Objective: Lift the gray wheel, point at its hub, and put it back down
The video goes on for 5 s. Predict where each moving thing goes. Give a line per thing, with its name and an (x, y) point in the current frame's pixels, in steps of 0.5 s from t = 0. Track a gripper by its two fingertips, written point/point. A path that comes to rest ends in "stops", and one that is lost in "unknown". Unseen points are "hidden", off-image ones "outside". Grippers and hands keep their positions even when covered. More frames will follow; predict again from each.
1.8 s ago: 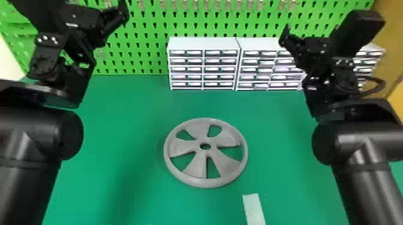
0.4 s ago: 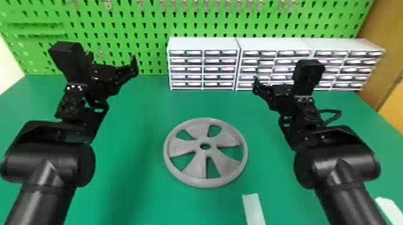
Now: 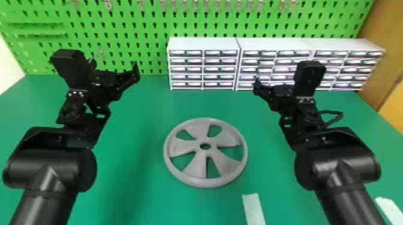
robot's left gripper: (98, 59)/(137, 63) (99, 57)/(139, 61) (101, 53)/(140, 58) (104, 53)/(143, 58) (105, 53)/(144, 58) (108, 53)/(147, 60) (116, 50)/(154, 58) (123, 44)/(160, 54) (114, 49)/(152, 56) (112, 55)/(150, 60) (114, 56)/(151, 62)

